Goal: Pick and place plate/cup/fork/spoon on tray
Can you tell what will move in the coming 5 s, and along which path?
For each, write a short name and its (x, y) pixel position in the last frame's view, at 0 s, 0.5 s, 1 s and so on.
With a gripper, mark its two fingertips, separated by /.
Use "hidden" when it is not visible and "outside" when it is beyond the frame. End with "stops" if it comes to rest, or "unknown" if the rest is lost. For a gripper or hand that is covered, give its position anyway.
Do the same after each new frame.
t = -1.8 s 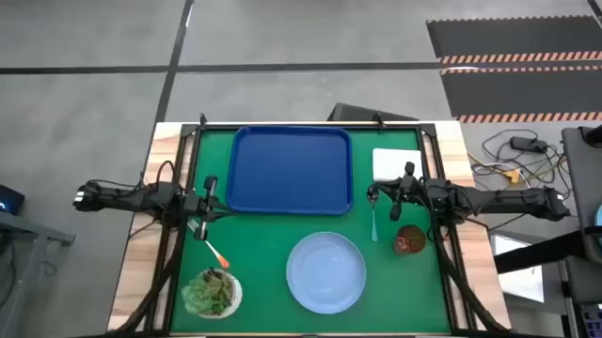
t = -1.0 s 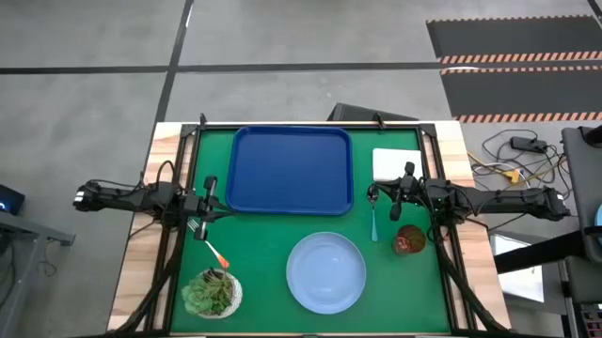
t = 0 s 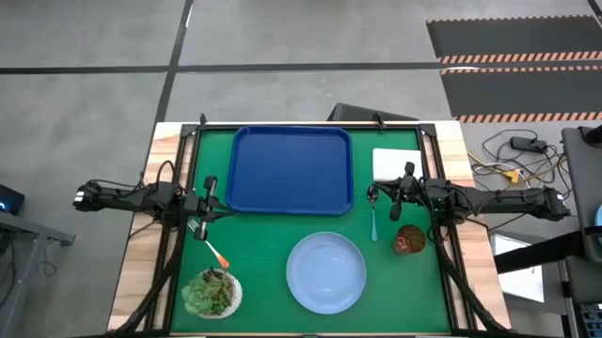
left gripper: (234, 212)/(234, 213) (234, 212)/(234, 213) (234, 212)/(234, 213) (234, 212)/(234, 213) (234, 209)/(234, 210) (224, 201)/(224, 203) (208, 191)/(208, 192) (254, 192)/(254, 194) (294, 210)/(293, 212) (307, 235)/(304, 237) (307, 250)/(297, 246)
right gripper: (373, 183)/(373, 185) (373, 183)/(373, 185) (373, 183)/(373, 185) (373, 183)/(373, 185) (373, 183)/(373, 185) (373, 183)/(373, 185) (373, 183)/(373, 185) (378, 174)/(378, 176) (379, 172)/(379, 174) stops

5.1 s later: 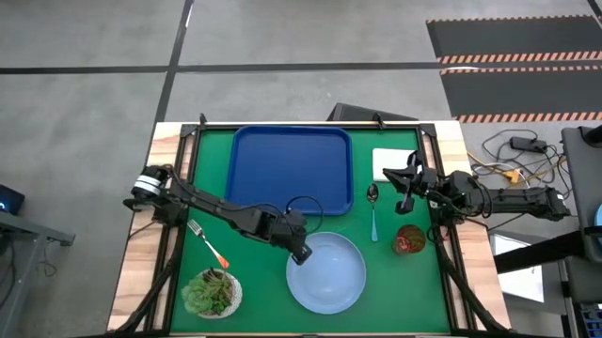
light blue plate: (325, 272) (325, 272) (325, 272) (325, 272) (324, 271) (324, 267) (317, 215) (301, 190) (283, 174) (273, 165) (272, 167)
left gripper: (308, 252)/(295, 246) (307, 252)/(293, 246) (305, 255)/(293, 249) (302, 255)/(297, 251) (300, 253)/(298, 251) (301, 248)/(299, 246) (289, 203)/(287, 202) (273, 185)/(271, 184) (258, 175)/(255, 175) (251, 170)/(247, 170) (259, 174)/(250, 174)

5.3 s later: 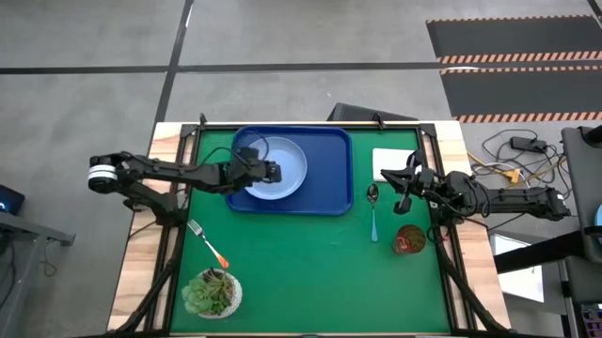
fork with orange handle: (209, 244) (209, 244) (209, 244) (209, 244) (209, 244) (208, 244) (208, 244) (207, 244) (214, 241) (224, 236) hidden
left gripper: (263, 176)/(252, 176) (250, 203)/(238, 202) (236, 230)/(223, 228) (228, 238)/(214, 235) (221, 240)/(206, 238) (217, 242)/(203, 240) (214, 244)/(203, 242) (210, 245)/(205, 243) (215, 241)/(212, 240) (239, 233)/(236, 232) (285, 216)/(282, 215)

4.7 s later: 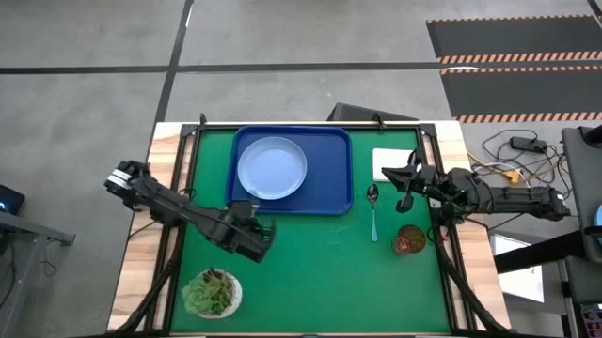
fork with orange handle: hidden (316, 204) (330, 186) (338, 181) (332, 173) (327, 169) (323, 168) (320, 166) stops
left gripper: (253, 230)/(250, 229) (306, 207)/(304, 206) (331, 186)/(328, 185) (339, 181)/(336, 180) (333, 173)/(330, 172) (330, 170)/(324, 168) (328, 169)/(319, 167) (326, 167)/(314, 165) (315, 176)/(306, 177) (302, 188)/(297, 192) (289, 200)/(288, 207)
right gripper: (381, 168)/(381, 170) (389, 167)/(389, 169) (402, 165)/(402, 167) (405, 164)/(405, 166) (405, 164)/(405, 166) (404, 165)/(404, 166) (403, 165)/(403, 167) (403, 165)/(403, 167) (391, 167)/(391, 169) (376, 170)/(376, 172) (361, 172)/(361, 174)

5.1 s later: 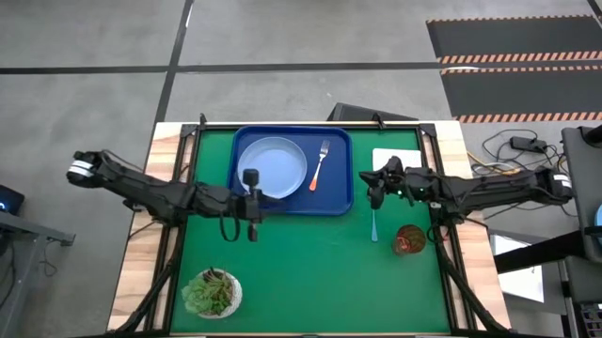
left gripper: (287, 202)/(286, 210) (270, 194)/(269, 203) (262, 186)/(263, 195) stops
right gripper: (358, 173)/(358, 175) (340, 164)/(343, 166) (323, 154)/(331, 155) (316, 157)/(325, 158) (316, 157)/(323, 158) (318, 157)/(321, 158) (314, 158)/(319, 159) (312, 156)/(323, 158) (332, 174)/(343, 175) (351, 192)/(363, 191) (361, 203)/(374, 202)

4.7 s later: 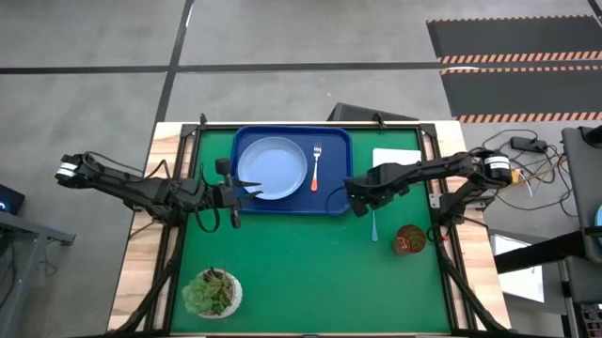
spoon with blue handle: (373, 212) (373, 212) (372, 212) (372, 206) (349, 191) (340, 182) (336, 175) (332, 168) stops
right gripper: (358, 199)/(372, 198) (363, 206)/(375, 205) (368, 210)/(375, 209) (370, 204)/(373, 203) (347, 188)/(349, 187) (337, 179)/(341, 178) (334, 171)/(337, 171) (330, 164)/(334, 164) (327, 162)/(336, 162) (326, 159)/(337, 159) (319, 172)/(330, 174)

